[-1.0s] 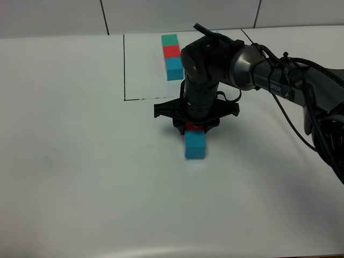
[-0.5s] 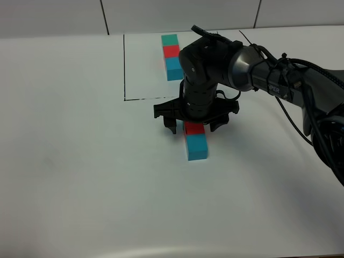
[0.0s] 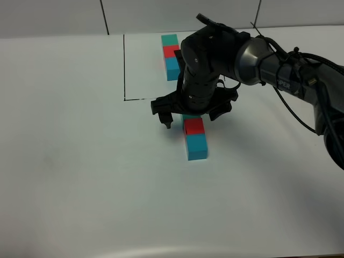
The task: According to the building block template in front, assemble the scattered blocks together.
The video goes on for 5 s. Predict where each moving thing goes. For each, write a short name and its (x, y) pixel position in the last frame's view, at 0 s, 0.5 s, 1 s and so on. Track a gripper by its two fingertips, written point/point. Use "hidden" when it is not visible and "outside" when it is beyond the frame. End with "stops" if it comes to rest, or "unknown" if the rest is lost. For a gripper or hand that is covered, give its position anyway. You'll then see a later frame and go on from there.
black robot gripper: (169, 128)/(211, 120) (210, 102)/(252, 99) (290, 79)/(322, 77) outside outside outside outside outside outside outside outside

